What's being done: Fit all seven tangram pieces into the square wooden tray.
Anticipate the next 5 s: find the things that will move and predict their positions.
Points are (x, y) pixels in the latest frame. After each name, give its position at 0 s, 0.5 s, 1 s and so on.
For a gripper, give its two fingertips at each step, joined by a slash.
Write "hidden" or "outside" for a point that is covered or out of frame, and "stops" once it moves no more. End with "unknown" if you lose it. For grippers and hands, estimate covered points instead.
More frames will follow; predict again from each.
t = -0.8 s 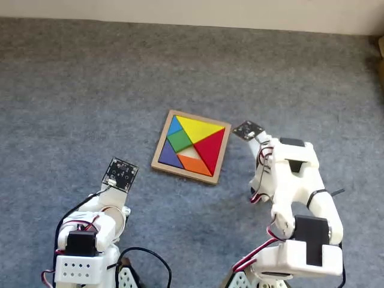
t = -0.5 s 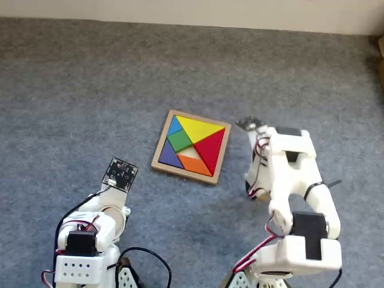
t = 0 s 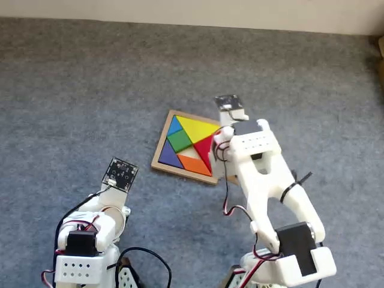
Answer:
small tan triangle piece: (235, 178) hidden hidden hidden hidden hidden (190, 152) stops
right gripper: (227, 174)/(239, 171) (213, 166)/(225, 166) (200, 158)/(210, 161) (187, 149)/(196, 156) (185, 147)/(197, 154) (188, 145)/(201, 152) (209, 146)/(222, 152) (221, 143)/(232, 148) (220, 142)/(230, 143) (241, 138)/(247, 139) (250, 152)/(255, 153)

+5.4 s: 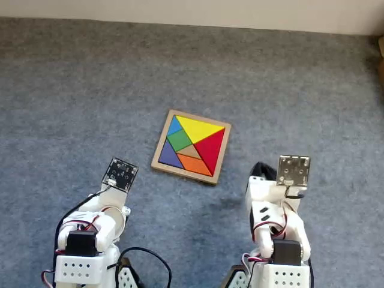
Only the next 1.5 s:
right gripper: (257, 163)/(262, 163) (259, 207)/(265, 208) stops

